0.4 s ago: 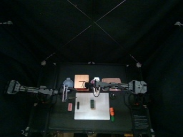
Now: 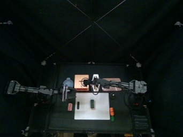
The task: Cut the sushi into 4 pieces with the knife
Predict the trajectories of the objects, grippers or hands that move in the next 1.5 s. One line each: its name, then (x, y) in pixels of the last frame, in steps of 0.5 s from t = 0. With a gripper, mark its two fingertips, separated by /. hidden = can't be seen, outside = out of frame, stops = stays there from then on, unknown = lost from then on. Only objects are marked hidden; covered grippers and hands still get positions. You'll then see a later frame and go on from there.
red plastic knife: hidden (93, 87) (91, 94) (91, 94)
left gripper: (76, 98)/(77, 90) (74, 96)/(75, 88) (74, 96)/(75, 89) (81, 96)/(82, 90)
right gripper: (94, 85)/(94, 84) (98, 87)/(98, 86) (96, 95)/(96, 94) (96, 94)/(96, 93)

